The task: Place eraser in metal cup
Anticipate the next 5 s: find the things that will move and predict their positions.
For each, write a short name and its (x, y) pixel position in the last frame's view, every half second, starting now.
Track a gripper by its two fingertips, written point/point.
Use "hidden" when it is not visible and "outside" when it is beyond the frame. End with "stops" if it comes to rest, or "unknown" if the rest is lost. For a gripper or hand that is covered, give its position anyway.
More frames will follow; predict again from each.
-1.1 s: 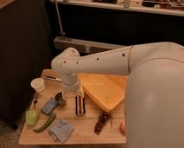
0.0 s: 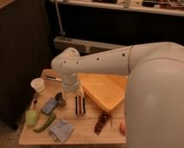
striped eraser: (80, 106) (80, 106) (80, 106) (80, 106) (80, 106) (80, 106) (80, 106) (80, 106) (79, 104) (77, 101) (72, 95)
robot's right gripper: (64, 98)/(82, 96) (64, 98)/(82, 96) (64, 98)/(82, 96) (64, 98)/(82, 96) (67, 100)/(84, 98) (69, 104)/(85, 101) (70, 107)/(85, 103) (69, 109)/(84, 104) (74, 108)/(80, 106) (75, 100)/(76, 100) (73, 93)/(74, 93)

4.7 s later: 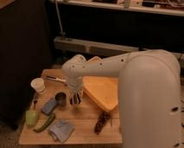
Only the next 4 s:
striped eraser: (75, 96) (71, 95) (66, 94) (65, 95) (63, 97) (62, 97) stops
robot's right gripper: (75, 96)/(76, 96) (71, 93)/(73, 93) (66, 93)/(67, 93) (63, 95)/(64, 94) (62, 96)/(63, 96) (61, 97)/(64, 96) (55, 100)/(69, 95) (53, 101)/(70, 95) (51, 97)/(69, 91)

